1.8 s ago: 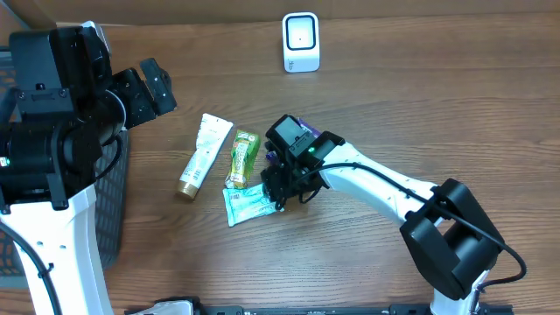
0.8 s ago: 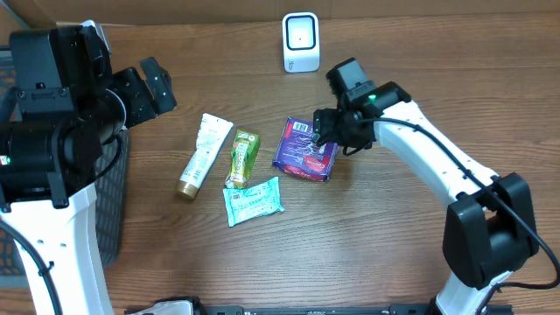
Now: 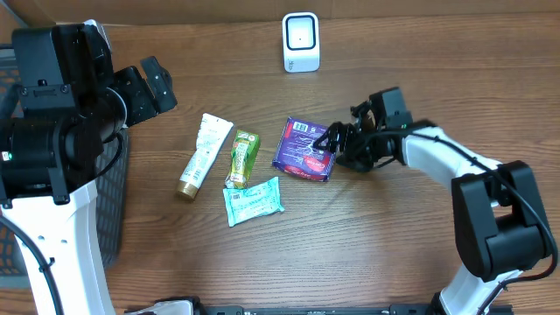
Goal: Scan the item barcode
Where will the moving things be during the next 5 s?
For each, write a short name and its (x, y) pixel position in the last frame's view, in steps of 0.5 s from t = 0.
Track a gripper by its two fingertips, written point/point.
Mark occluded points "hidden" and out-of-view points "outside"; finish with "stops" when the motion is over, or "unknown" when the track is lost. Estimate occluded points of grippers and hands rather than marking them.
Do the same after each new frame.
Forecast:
purple pack: (305, 150) (304, 147) (307, 138) (317, 82) (336, 39) (357, 2) hidden hidden (322, 3) (320, 8) (317, 12)
right gripper: (314, 145)/(331, 156) (317, 151)/(326, 160) (320, 142)/(329, 149) (333, 87)/(339, 92) (350, 44)/(354, 51) (367, 7)/(371, 16) outside outside (317, 4)/(314, 10) (318, 9)/(314, 15) (308, 9)/(305, 16)

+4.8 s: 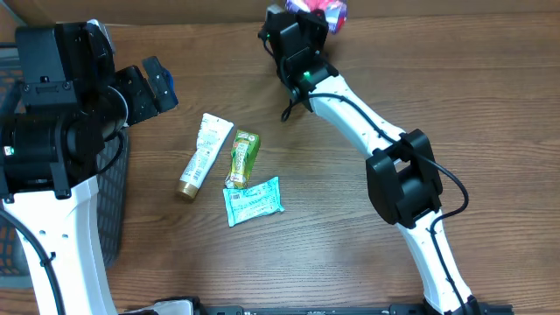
teal wipes packet: (253, 202) (253, 202) (253, 202) (253, 202) (253, 202) (253, 202) (253, 202) (253, 202) (249, 204) (244, 205) (242, 207)
purple pack: (317, 12) hidden hidden (478, 141) (487, 155) stops
right gripper: (317, 12)/(312, 19) (294, 5)/(296, 12) (382, 63)/(383, 72) (469, 121)/(471, 132) (505, 131)/(513, 149) (376, 118)/(382, 127) (299, 154)/(305, 159) (264, 186)/(274, 190) (252, 198)/(265, 199) (254, 190)/(264, 193) (251, 199)/(262, 199)

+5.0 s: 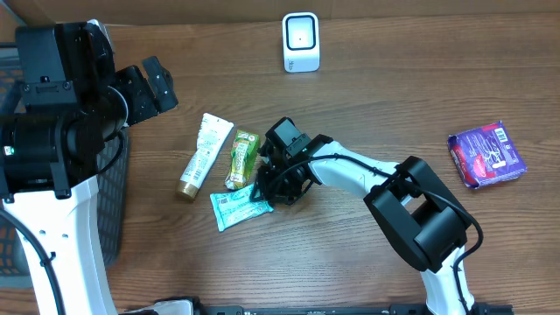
teal wipes packet: (242, 207) (260, 173) (299, 116) (323, 97) (350, 10) (318, 16) (302, 26) (299, 30) (321, 50) (398, 75) hidden
green snack pouch: (242, 160) (244, 154) (247, 147) stops
right gripper: (251, 199)/(262, 199) (275, 166)/(282, 168) (317, 113)/(322, 118) (340, 97)/(345, 102) (363, 18)/(366, 25) (324, 16)/(323, 25) (305, 21)/(302, 31) (301, 26)/(299, 35) (322, 49)/(322, 57) (399, 78)/(402, 85) (417, 88)/(420, 96)

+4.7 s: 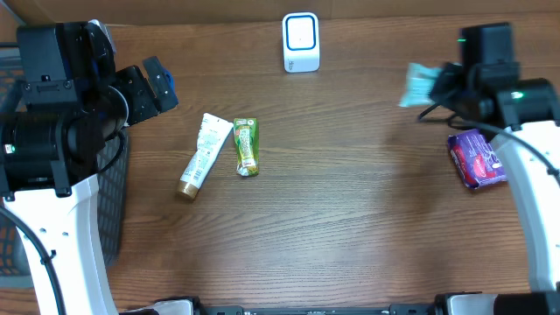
teal wipes packet: (432, 86) hidden hidden hidden hidden (453, 99) (453, 99) (453, 99) (453, 99) hidden hidden
green snack pouch: (247, 147) (247, 147) (247, 147) (247, 147) (247, 147) (247, 147) (246, 146) (261, 142) (286, 116) (311, 89) (314, 61)
right gripper: (432, 88)/(435, 94) (407, 88)/(410, 97) (382, 89)/(386, 99) (348, 98)/(352, 109) (298, 121)/(304, 133) (249, 144)/(256, 156) (242, 151)/(248, 161) (260, 148)/(265, 155) (289, 124)/(295, 130) (319, 102)/(325, 106) (319, 77)/(325, 83)

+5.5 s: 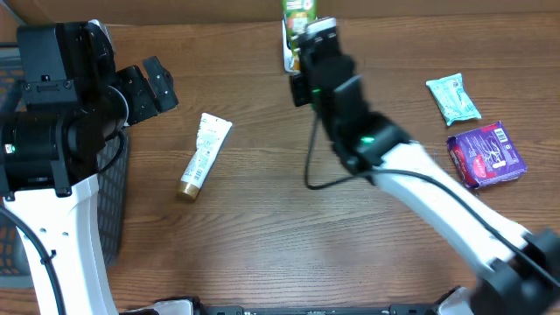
green snack pouch: (301, 26) (312, 24) (307, 33) (320, 34) (309, 36) (294, 40) (279, 45) (347, 76) (460, 123) (454, 127) (454, 126)
right gripper: (300, 47)/(303, 54) (318, 42)/(317, 51) (316, 44)/(314, 52) (331, 42)/(327, 49) (319, 43)/(317, 51) (302, 50)/(299, 58) (284, 57)/(280, 65) (344, 82)/(344, 90) (450, 117)/(456, 125) (412, 117)/(419, 125) (317, 97)/(323, 108)

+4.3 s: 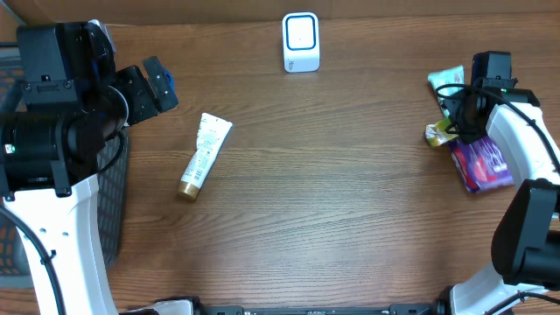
right gripper: (450, 125)/(457, 131) (355, 105)/(361, 115) (273, 93)/(280, 106) (245, 115)/(253, 127) (217, 138)/(227, 148) (195, 156)/(205, 164) (204, 157)/(210, 164) (202, 165)/(210, 175) (175, 183)/(193, 198) (161, 196)/(184, 210) (157, 191)/(182, 206)

